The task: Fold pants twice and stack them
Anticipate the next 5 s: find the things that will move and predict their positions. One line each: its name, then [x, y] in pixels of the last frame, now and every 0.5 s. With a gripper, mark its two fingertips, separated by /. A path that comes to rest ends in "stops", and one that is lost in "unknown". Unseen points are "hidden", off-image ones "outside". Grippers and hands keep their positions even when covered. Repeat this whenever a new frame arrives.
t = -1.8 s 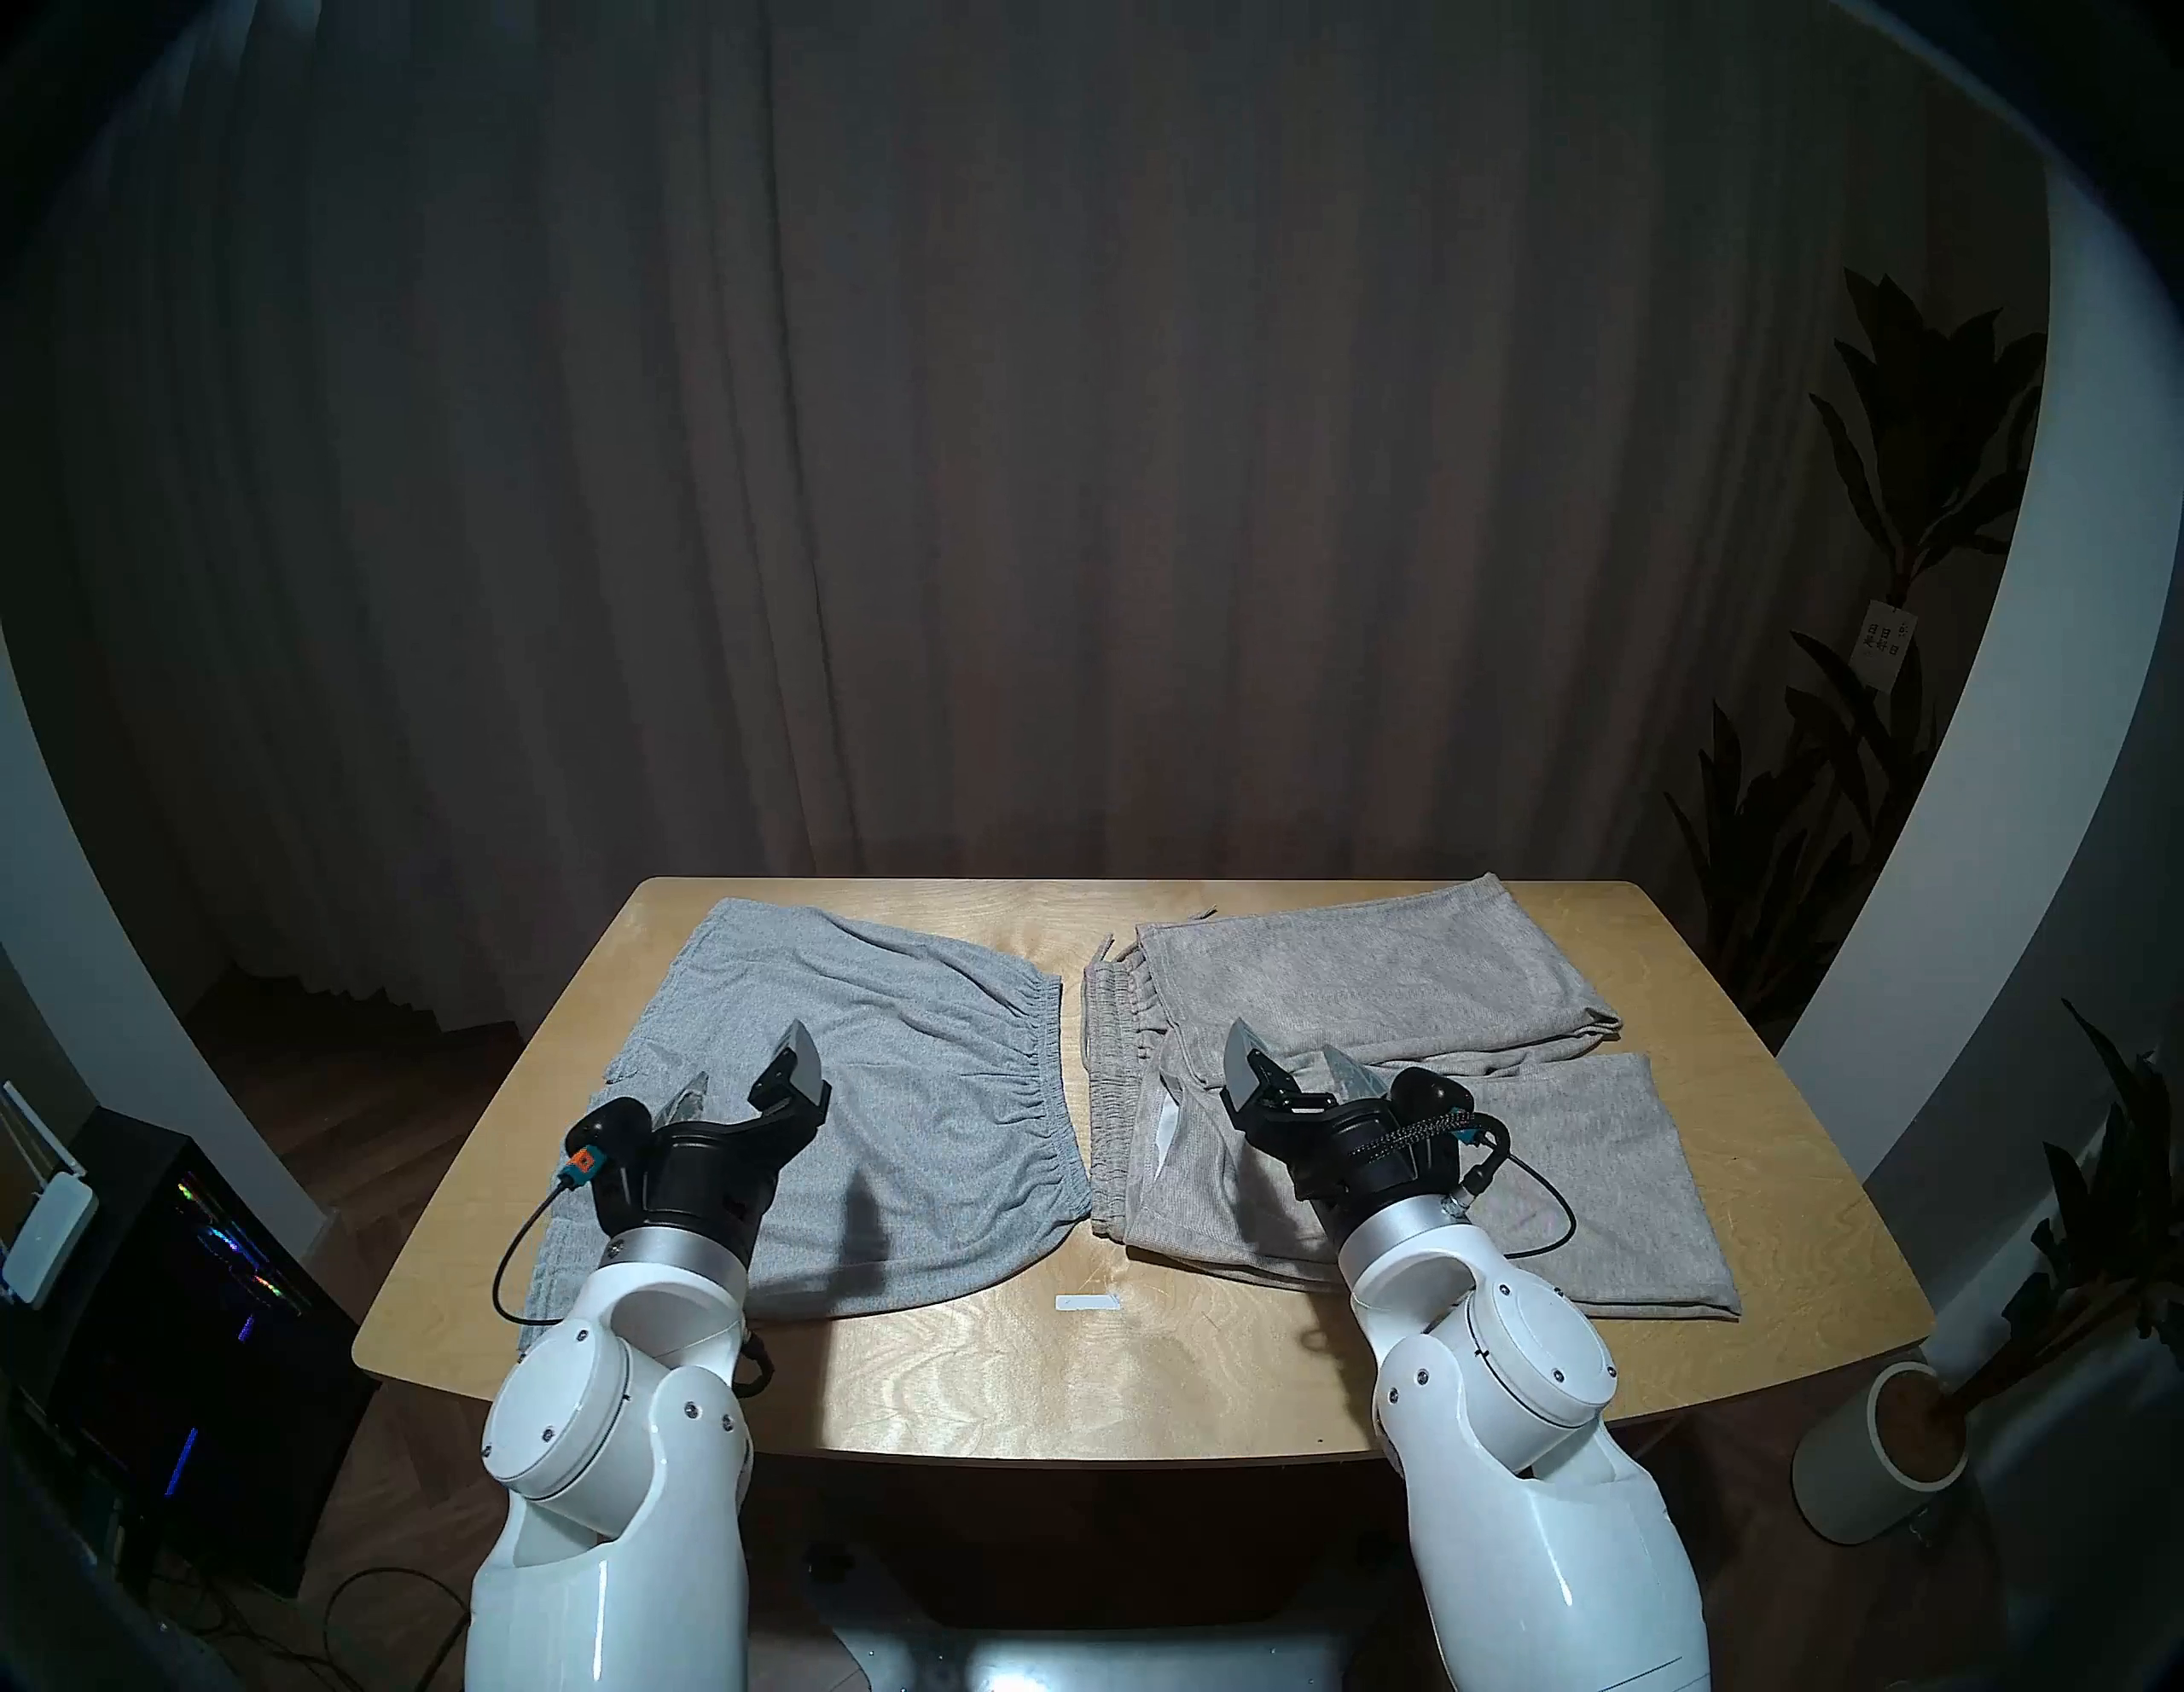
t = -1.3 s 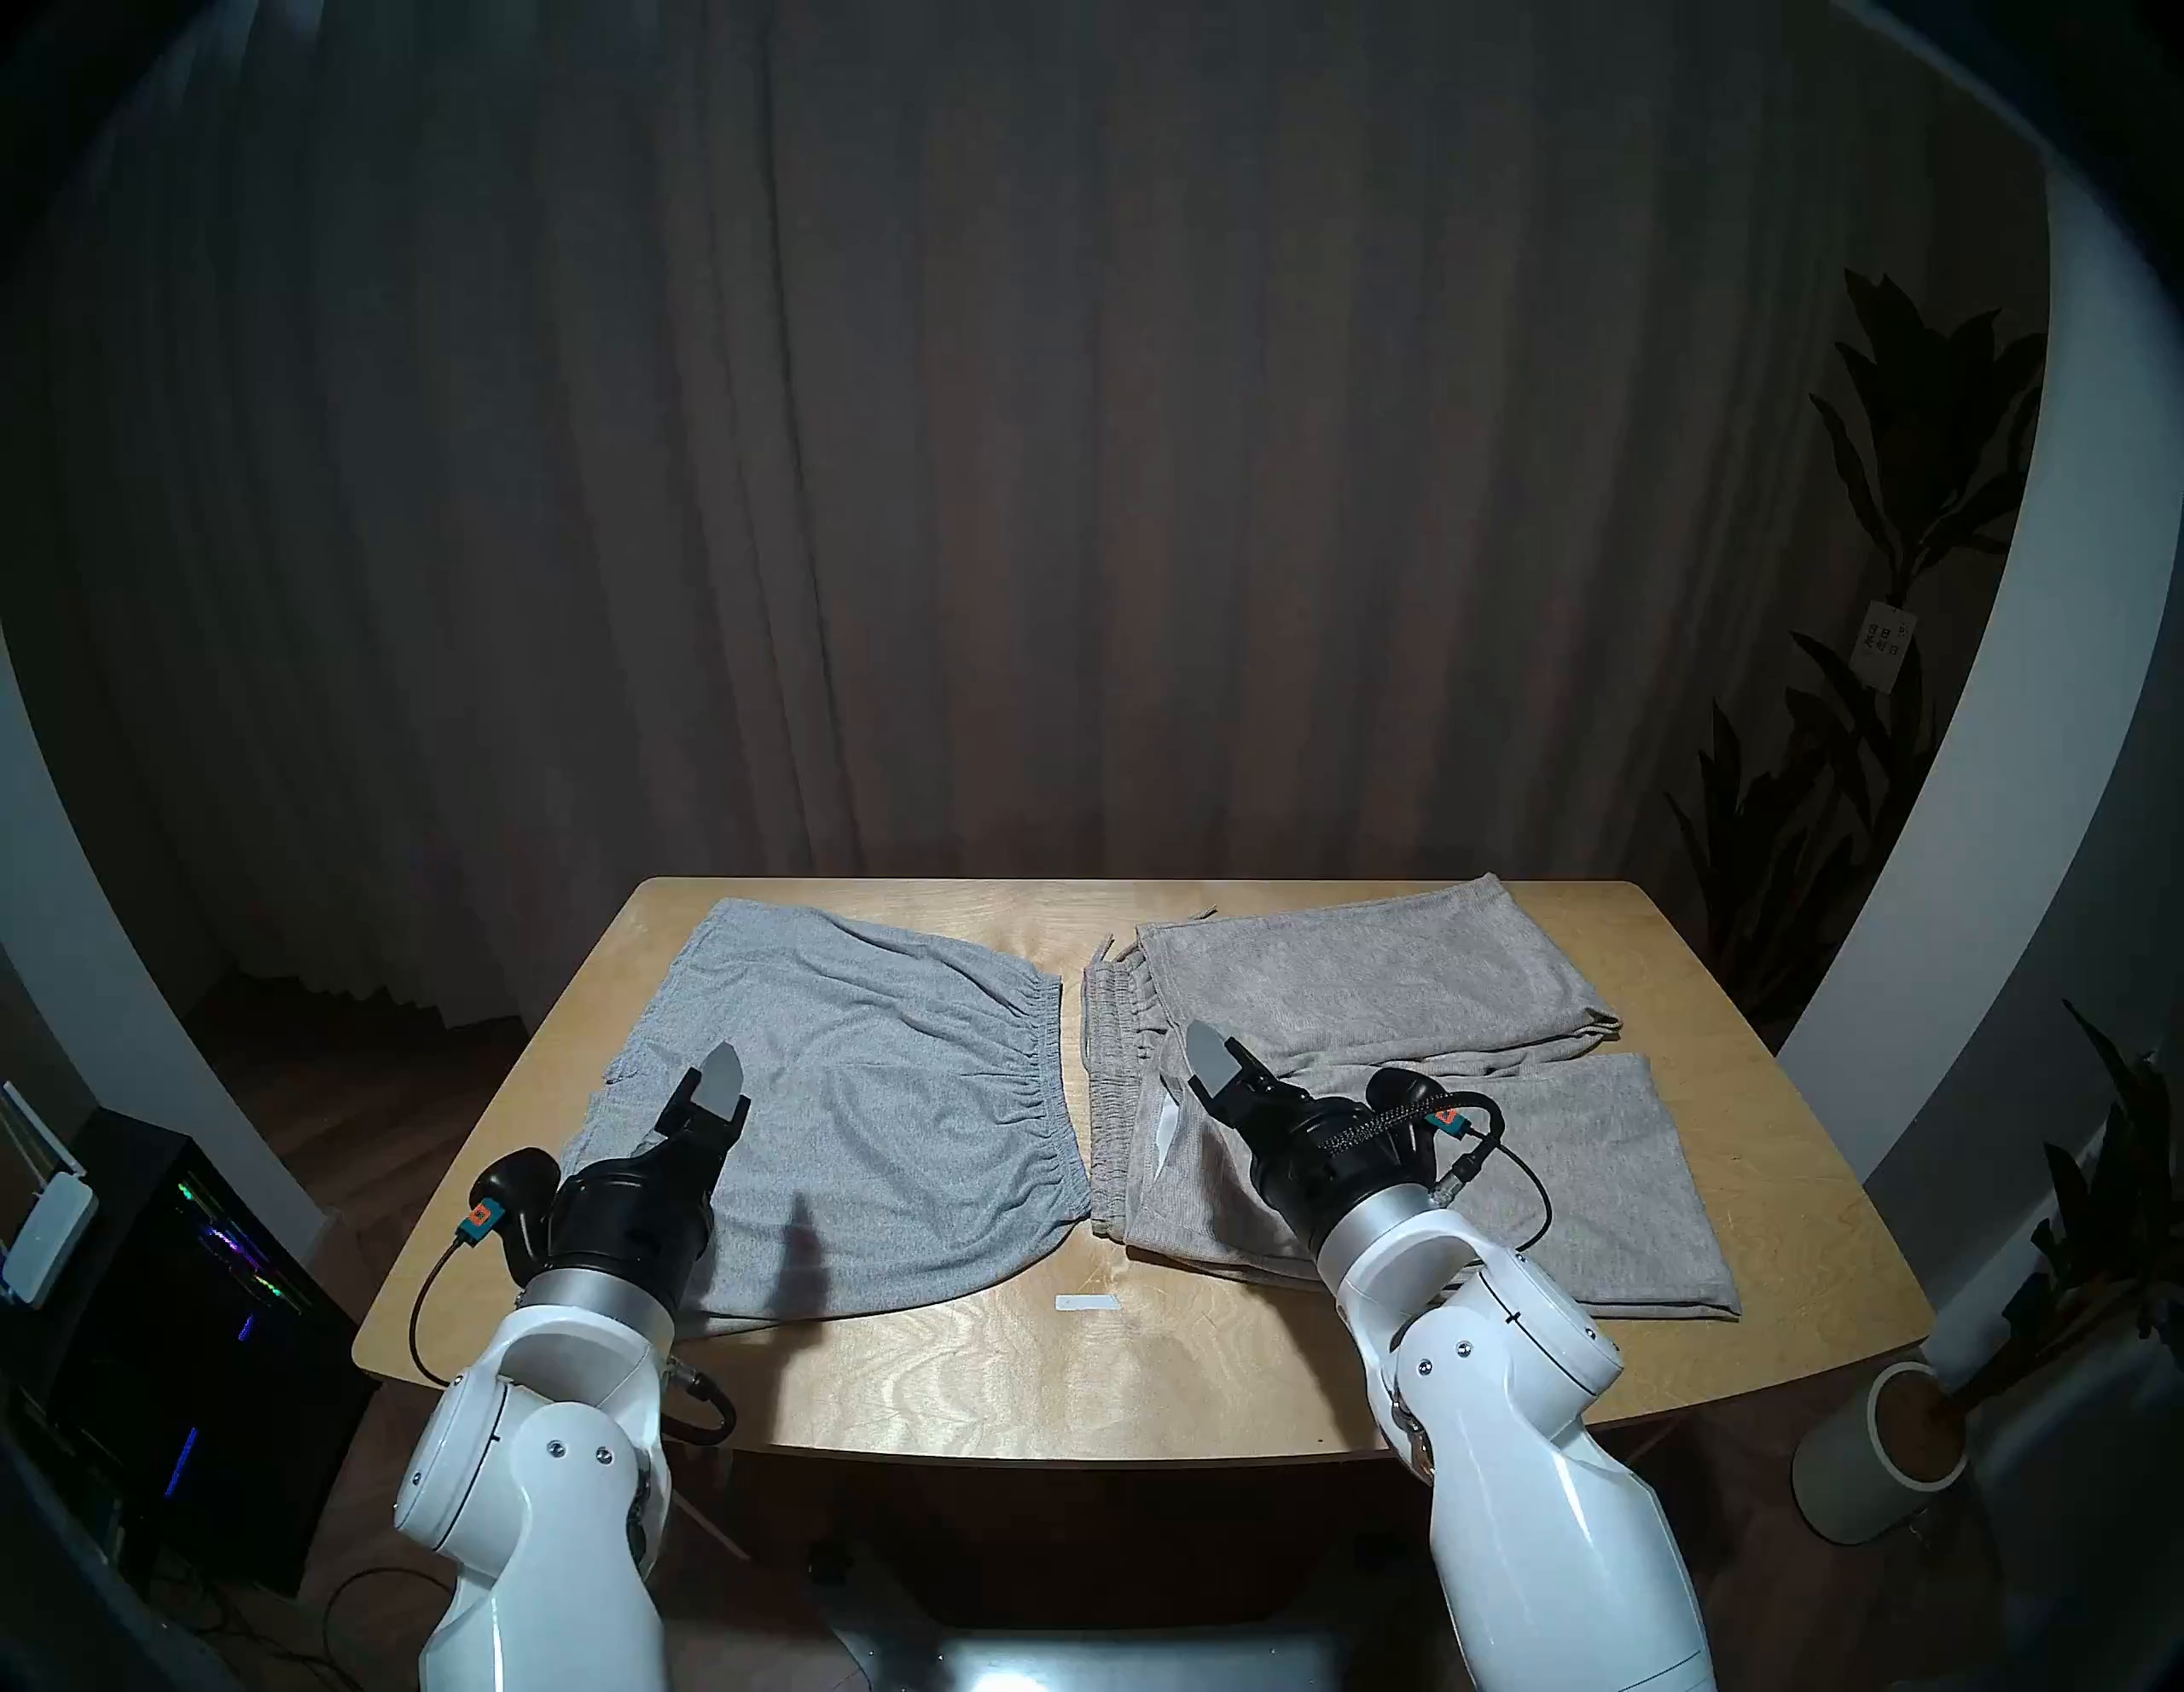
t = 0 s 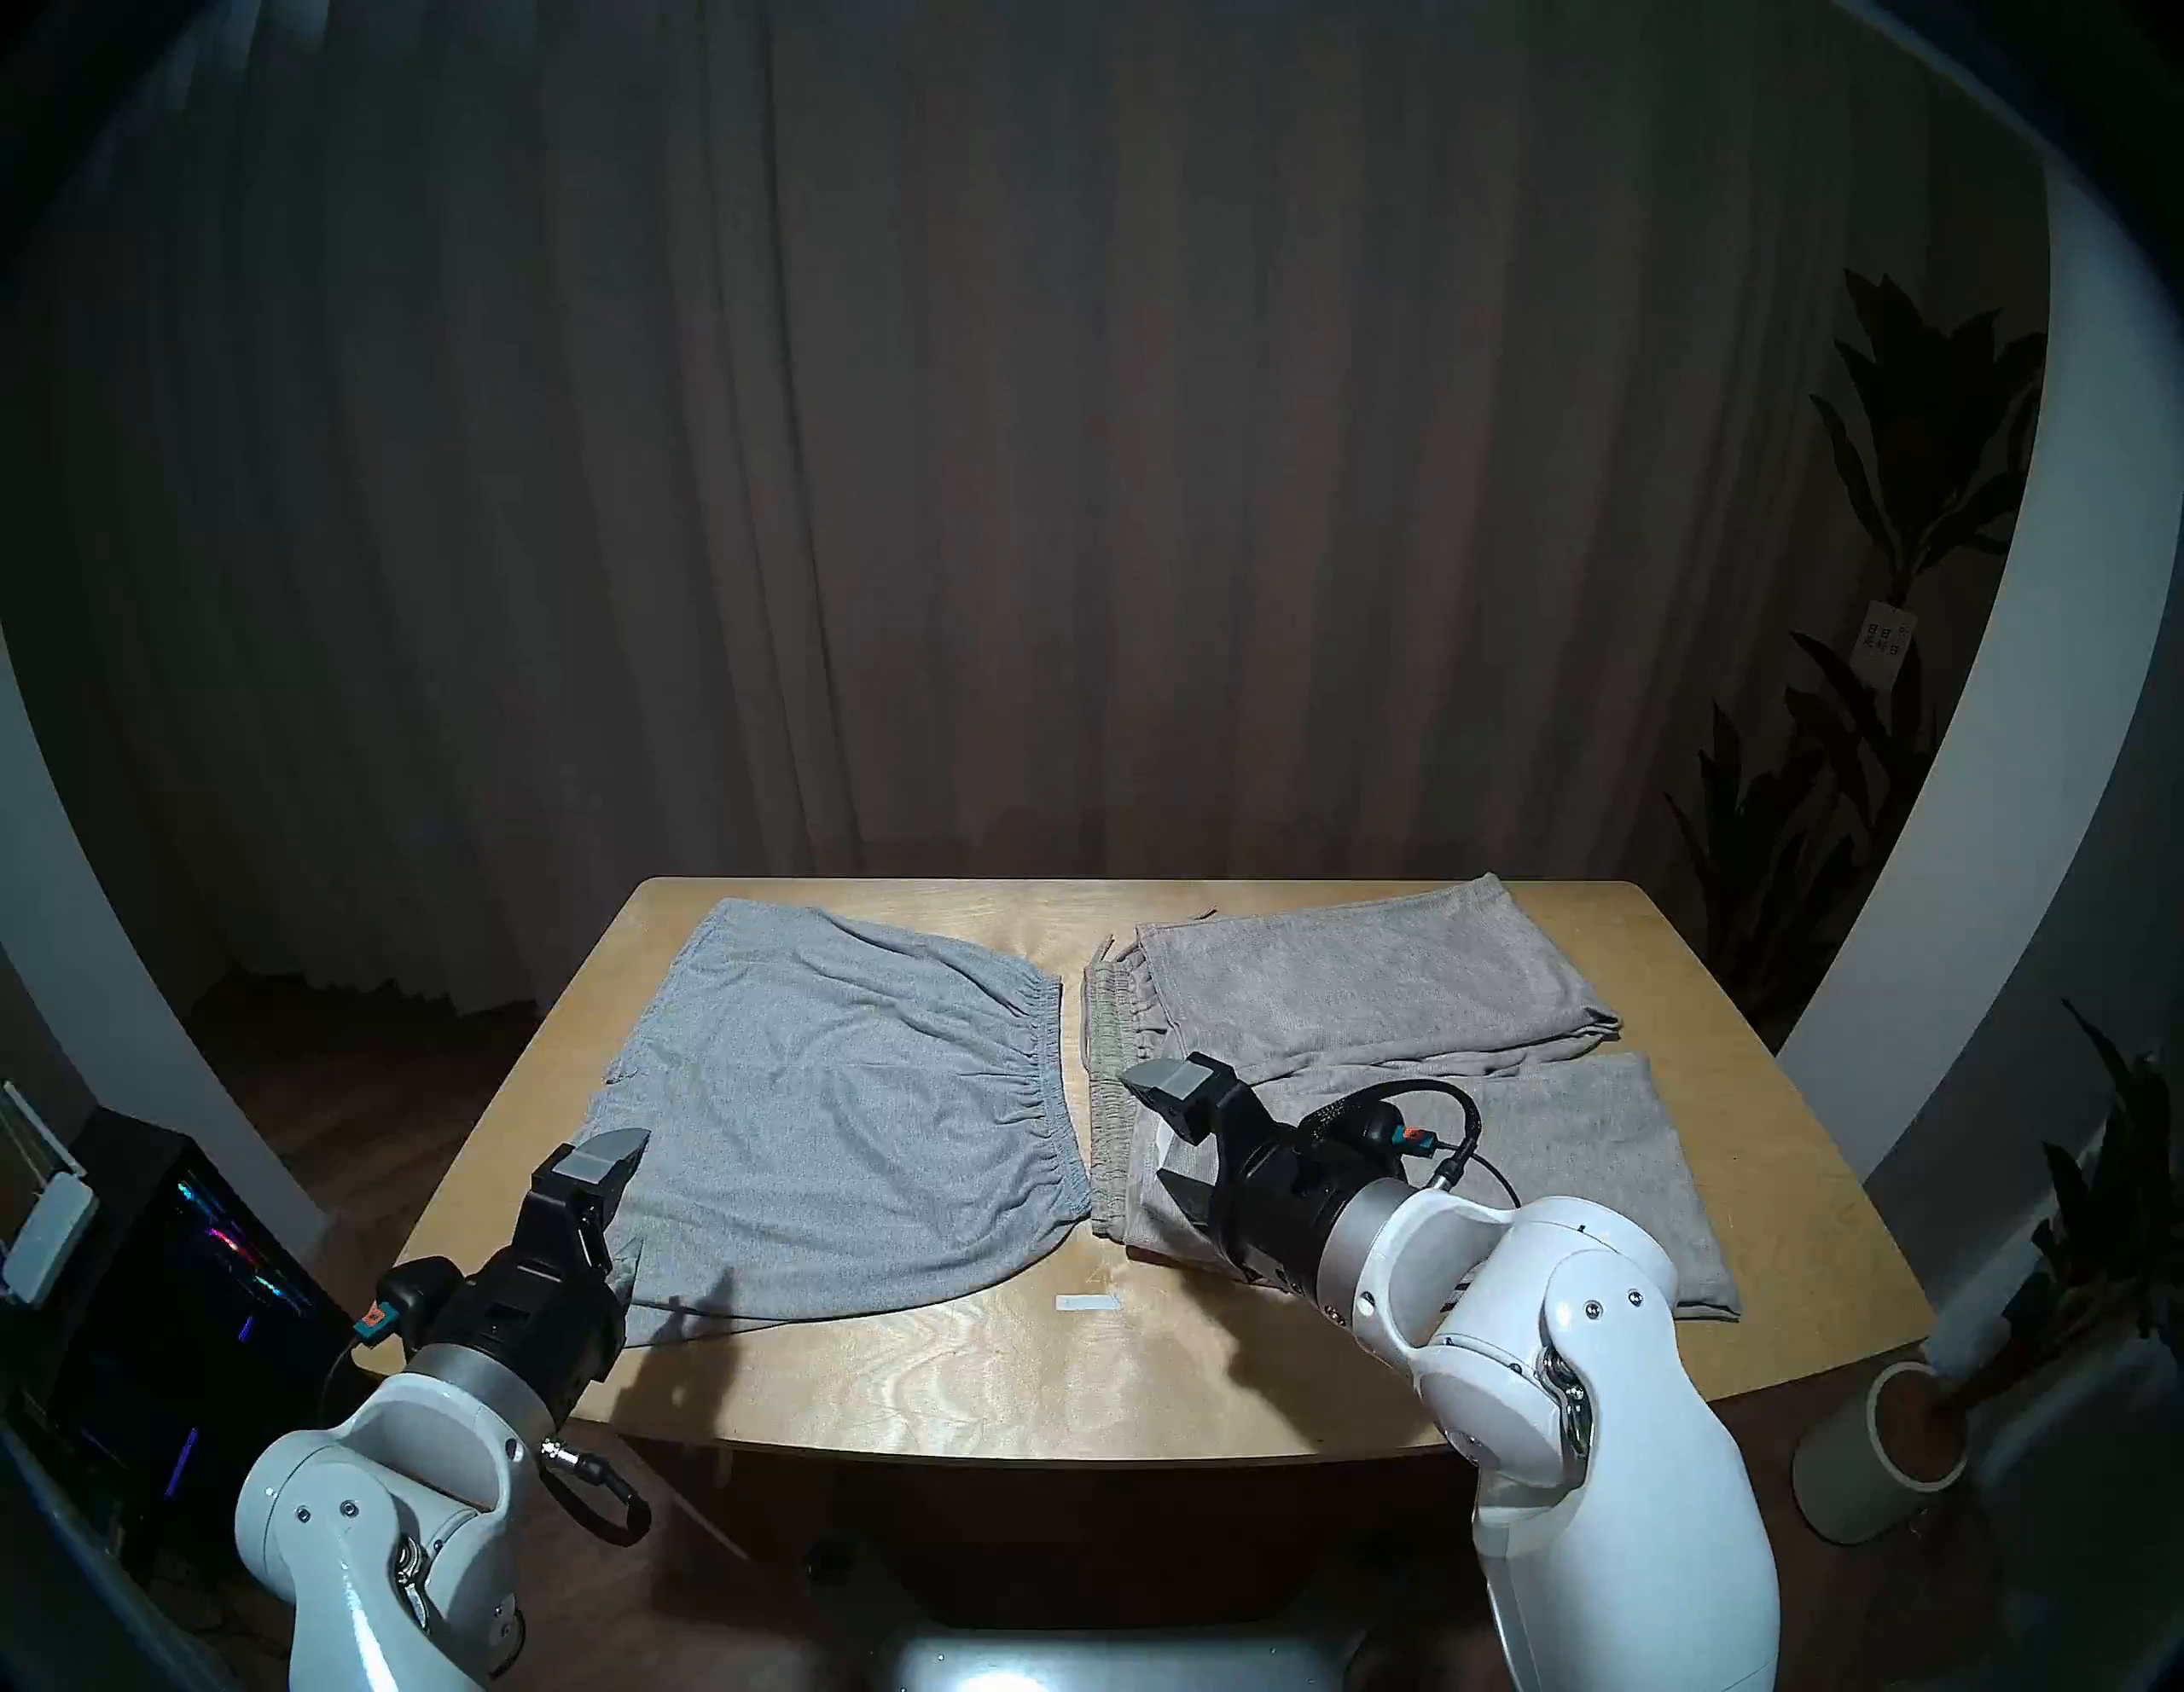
robot's left gripper: [642, 1240]/[650, 1141] [646, 1265]/[650, 1163] [654, 1299]/[661, 1194] [656, 1331]/[670, 1226] [630, 1348]/[649, 1242] [631, 1369]/[652, 1263] [614, 1350]/[637, 1247] [609, 1349]/[633, 1250] [613, 1329]/[637, 1234] [629, 1314]/[637, 1281] [633, 1304]/[633, 1301]
robot's right gripper: [1152, 1175]/[1119, 1083] [1145, 1202]/[1112, 1109] [1135, 1234]/[1098, 1151] [1118, 1265]/[1087, 1173] [1085, 1283]/[1052, 1185] [1072, 1290]/[1037, 1191] [1057, 1285]/[1022, 1187] [1044, 1277]/[1011, 1179] [1033, 1270]/[1001, 1175] [1023, 1253]/[1012, 1221] [1036, 1239]/[1035, 1236]

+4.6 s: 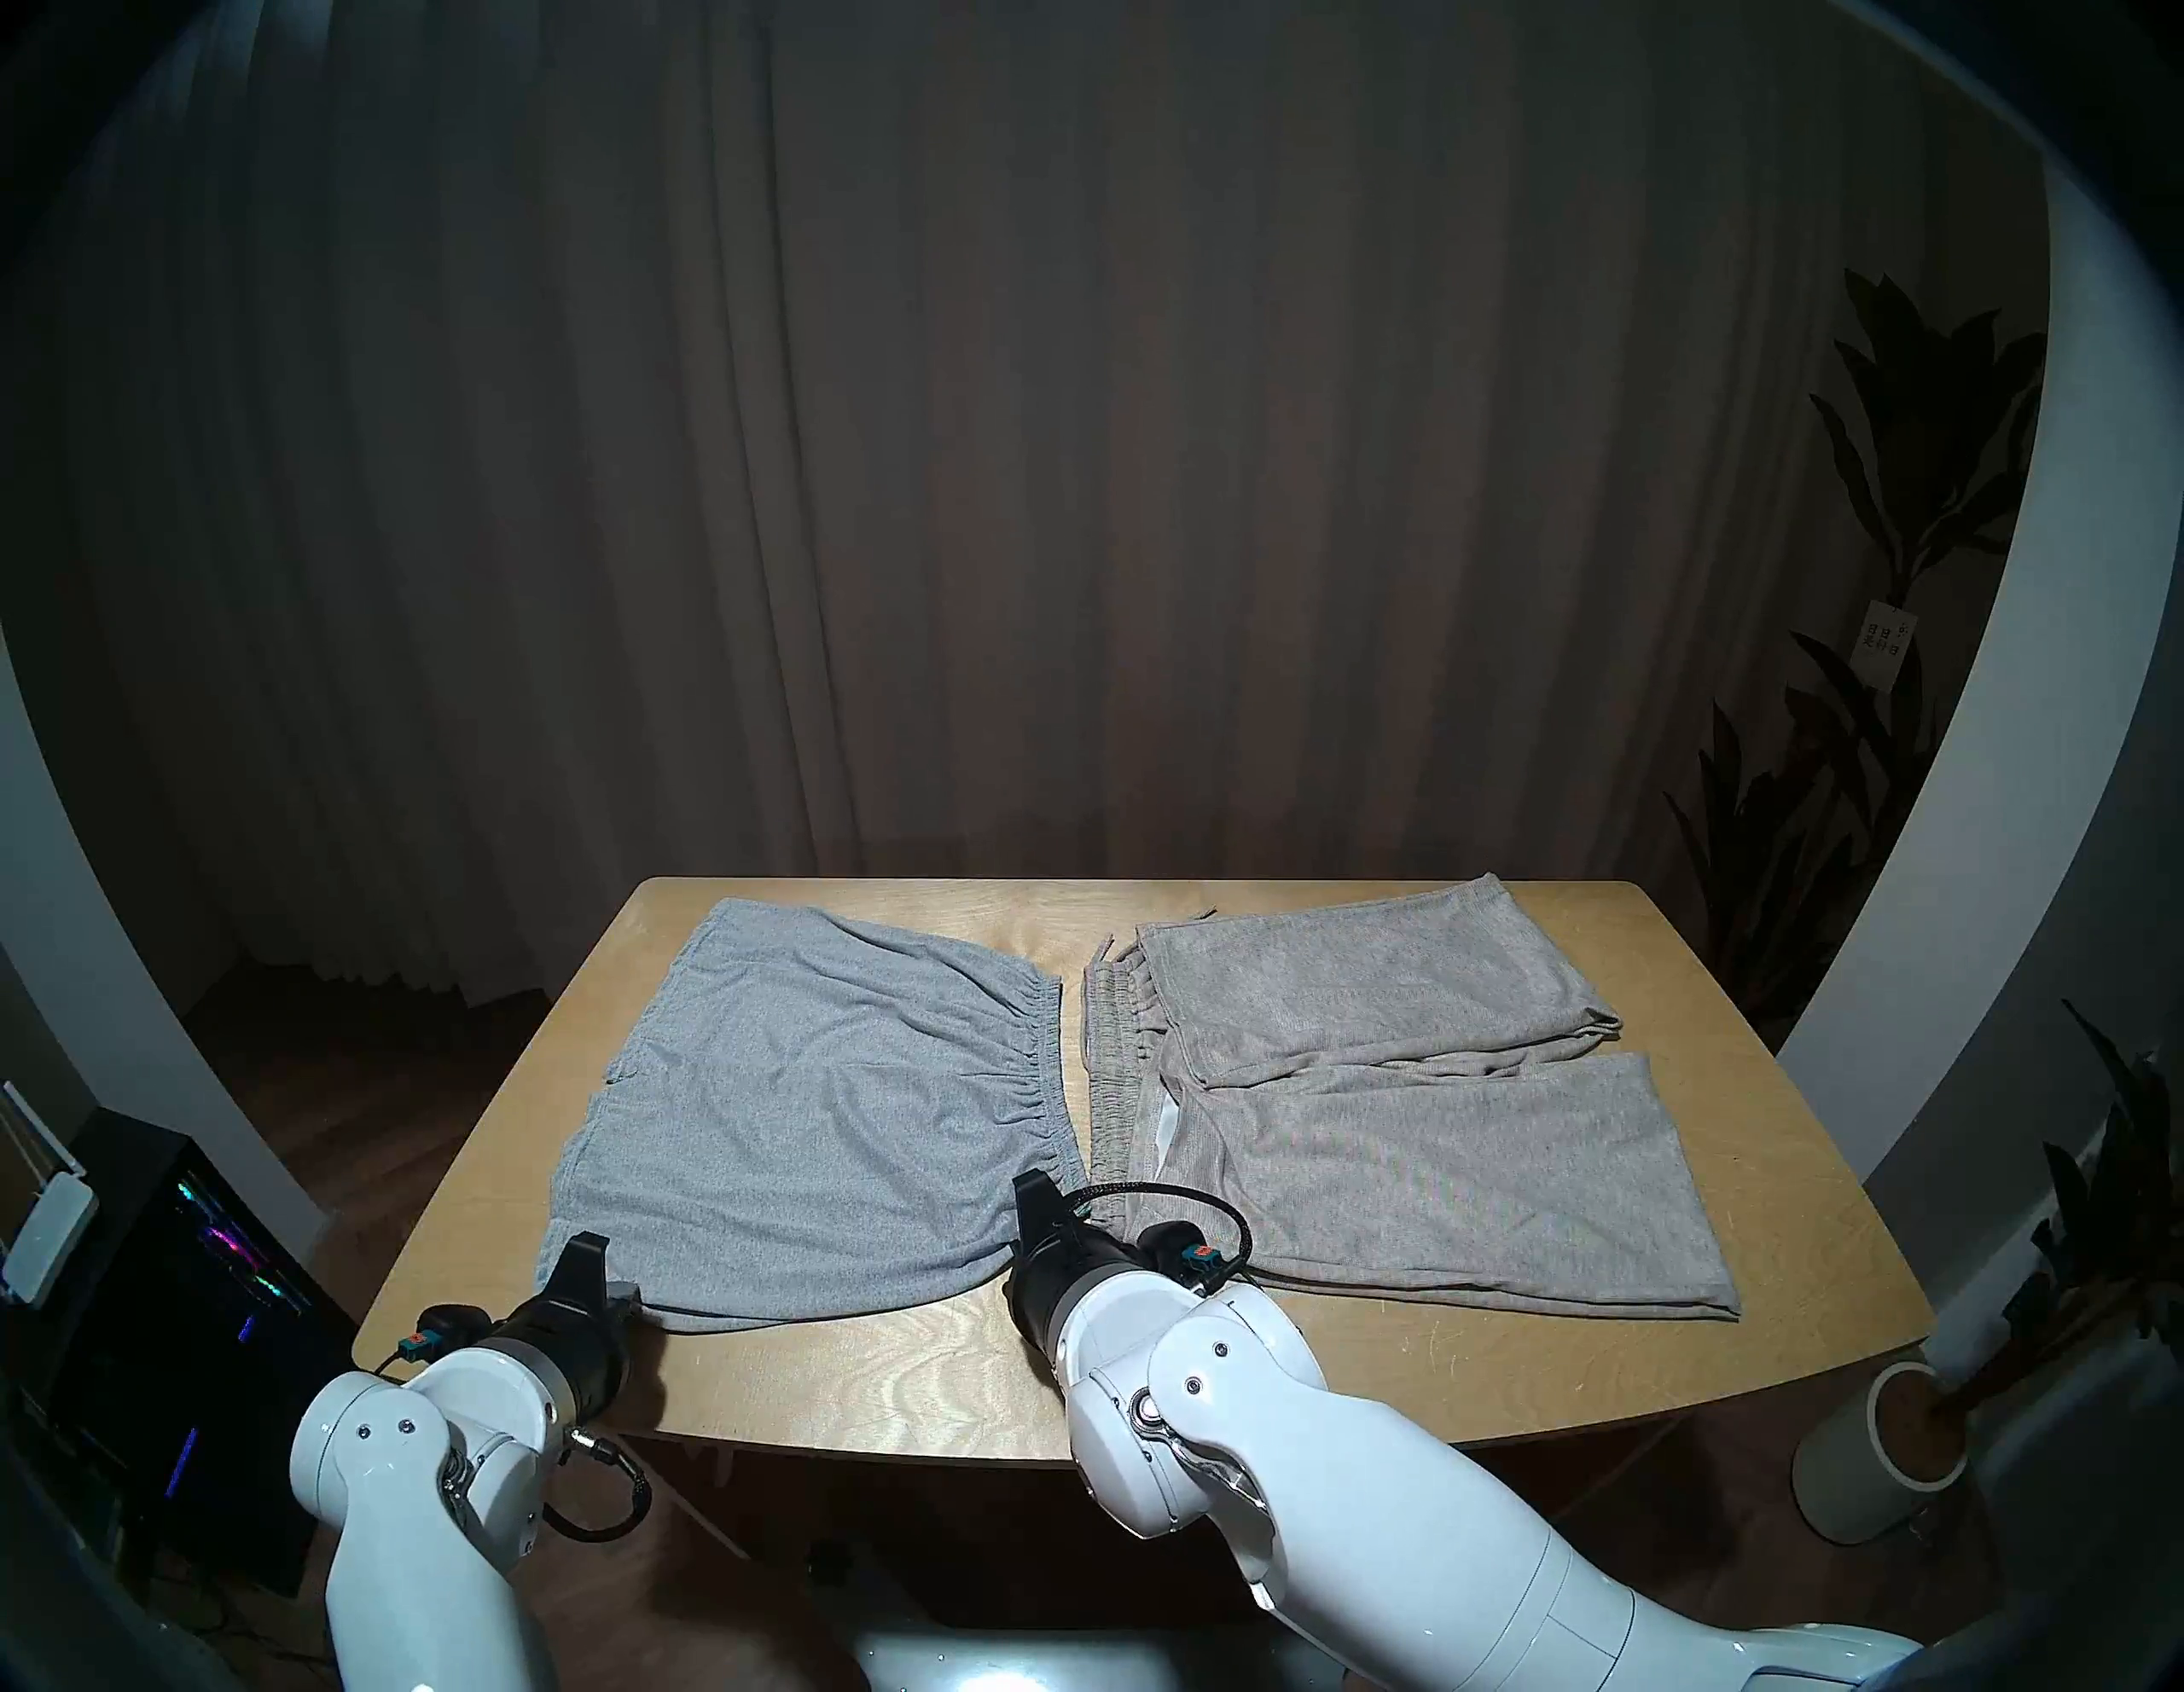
blue-gray shorts: [812, 1116] [816, 1112] [822, 1095] [828, 1075] [834, 1057] [837, 1048] [840, 1039] [840, 1032] [840, 1026] stops
robot's left gripper: [630, 1311]/[637, 1283] [628, 1301]/[629, 1298] [623, 1249]/[623, 1245] [627, 1169]/[628, 1165] [631, 1113]/[632, 1110] [650, 1049]/[651, 1046] [640, 1012]/[641, 1010] [641, 996]/[642, 993] [660, 974]/[661, 972] [671, 942]/[672, 939] [684, 918]/[685, 916]
robot's right gripper: [1023, 1252]/[1012, 1222] [1039, 1234]/[1038, 1231] [1037, 1214]/[1036, 1210] [1042, 1170]/[1041, 1166] [1041, 1126]/[1041, 1123] [1031, 1071]/[1031, 1068] [1020, 1041]/[1019, 1037] [1012, 1006]/[1011, 1003] [1015, 980]/[1014, 977] [1015, 973]/[1014, 970] [1016, 947]/[1016, 944]

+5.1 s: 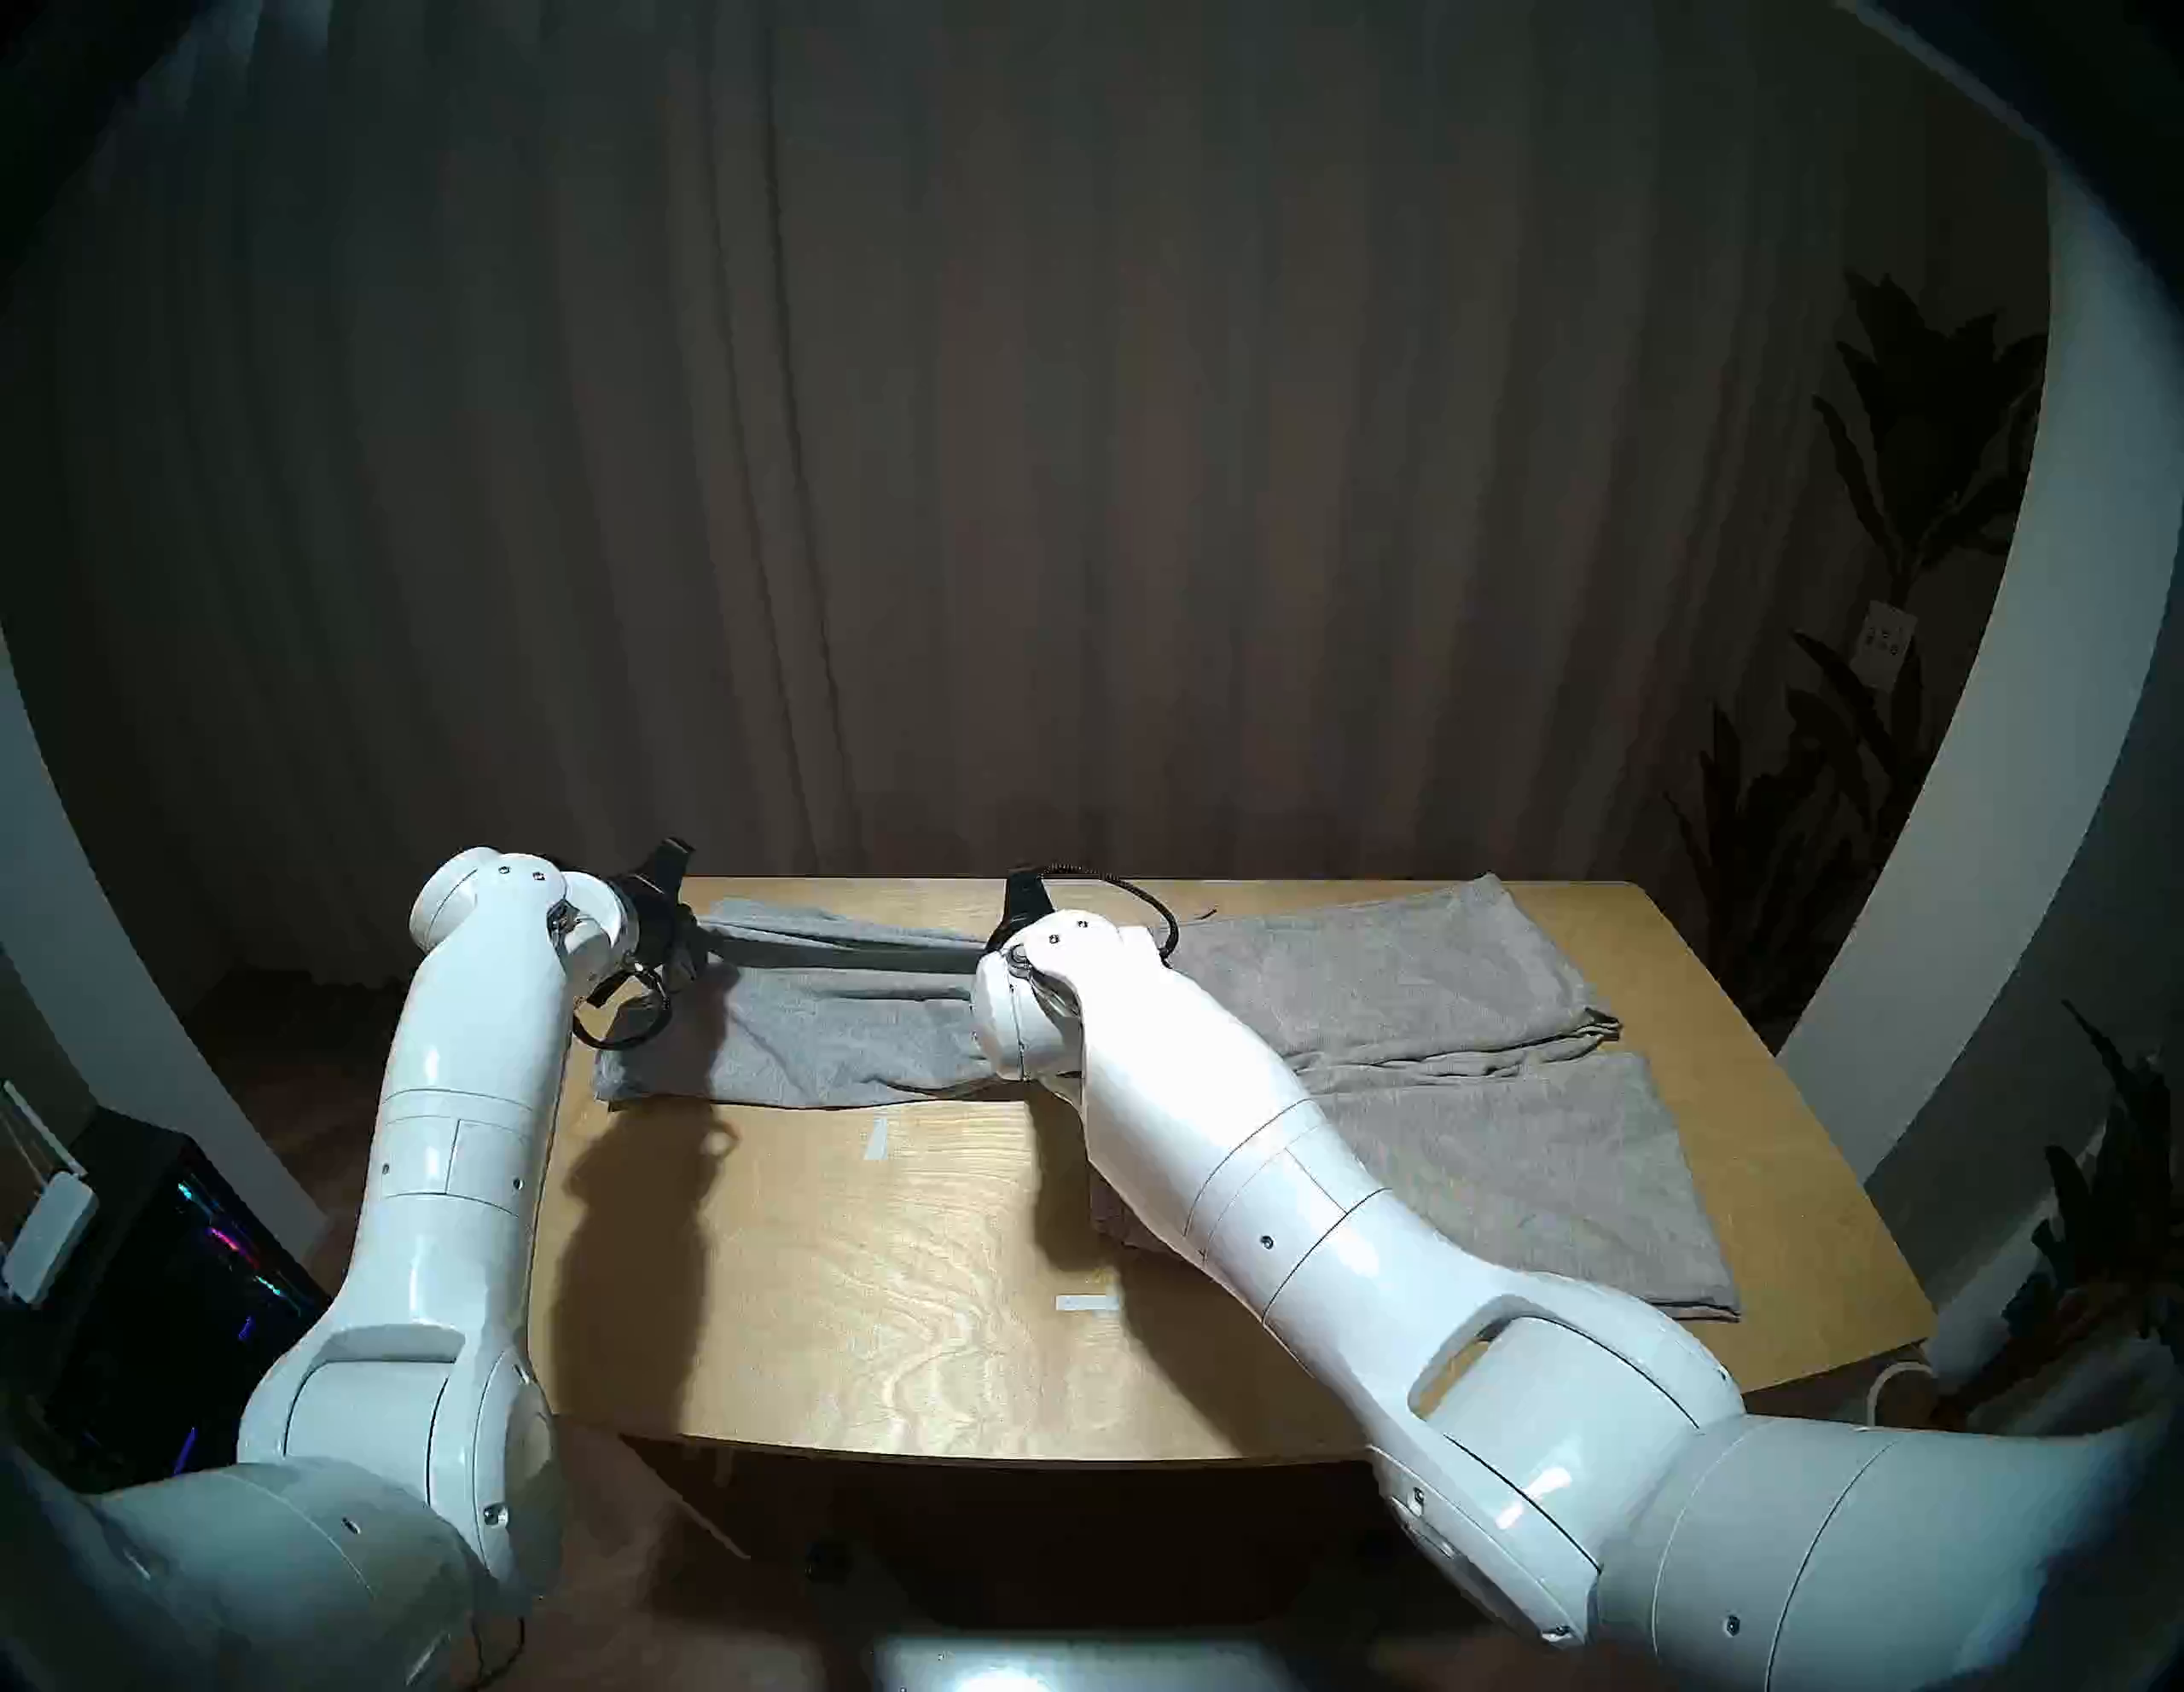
robot's left gripper: [685, 914]/[686, 912] [692, 898]/[694, 896] [705, 892]/[706, 890] [713, 898]/[714, 896] [722, 897]/[724, 895] [723, 892]/[734, 880] [693, 891]/[746, 833] [676, 868]/[720, 805] [617, 864]/[647, 796] [570, 940]/[594, 870] [567, 978]/[587, 909]
robot's right gripper: [1016, 943]/[1016, 940] [1018, 936]/[1018, 933] [1024, 934]/[1023, 931] [1031, 937]/[1030, 935] [1033, 947]/[1032, 945] [1039, 945]/[1037, 935] [1043, 954]/[1026, 873] [1028, 923]/[1012, 843] [975, 869]/[954, 788] [956, 908]/[934, 829] [943, 920]/[919, 840]

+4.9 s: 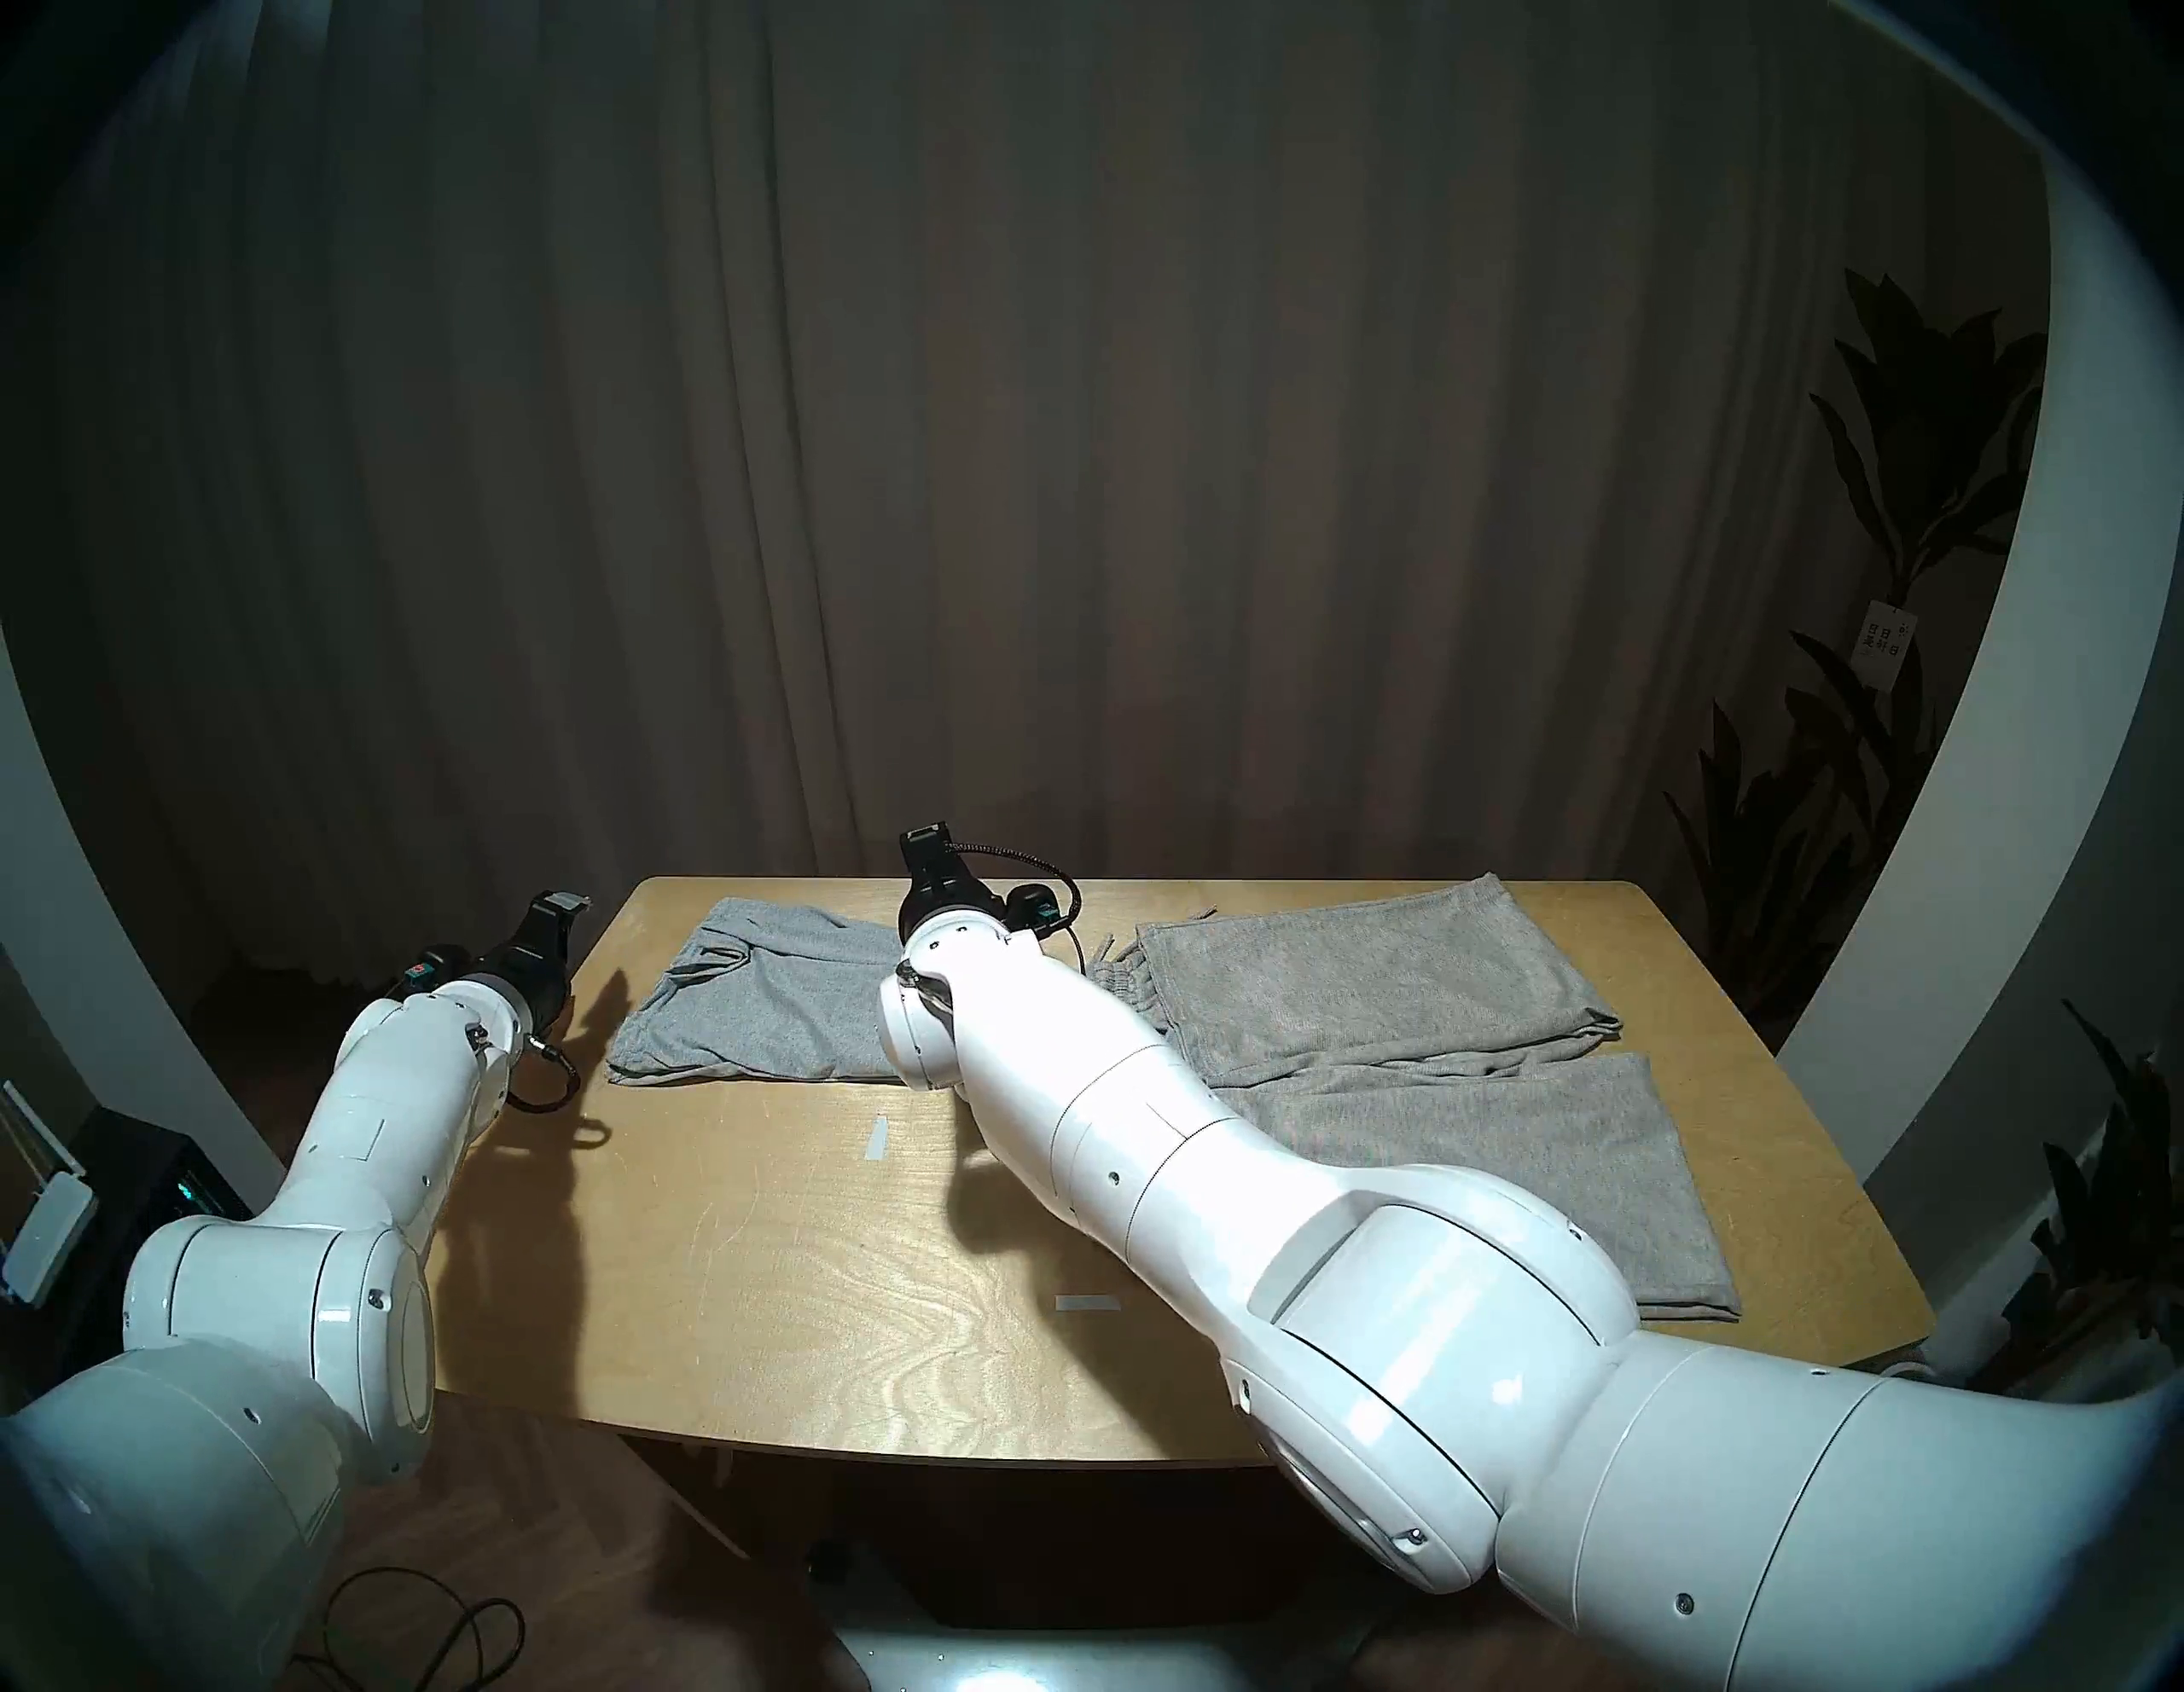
robot's left gripper: [564, 975]/[584, 905] [582, 975]/[598, 906] [596, 981]/[606, 913] [608, 999]/[613, 932] [617, 1005]/[617, 941] [620, 1017]/[616, 954] [595, 999]/[592, 937] [596, 976]/[595, 916] [606, 977]/[612, 918] [618, 1015]/[637, 957] [596, 1021]/[621, 962]
robot's right gripper: [944, 918]/[920, 839] [945, 926]/[920, 847] [971, 913]/[944, 837] [1035, 880]/[1001, 809] [1089, 860]/[1051, 795] [1141, 851]/[1095, 794] [1170, 867]/[1115, 822] [1172, 881]/[1110, 847] [1164, 885]/[1098, 864] [1146, 882]/[1078, 874] [1150, 875]/[1081, 878]

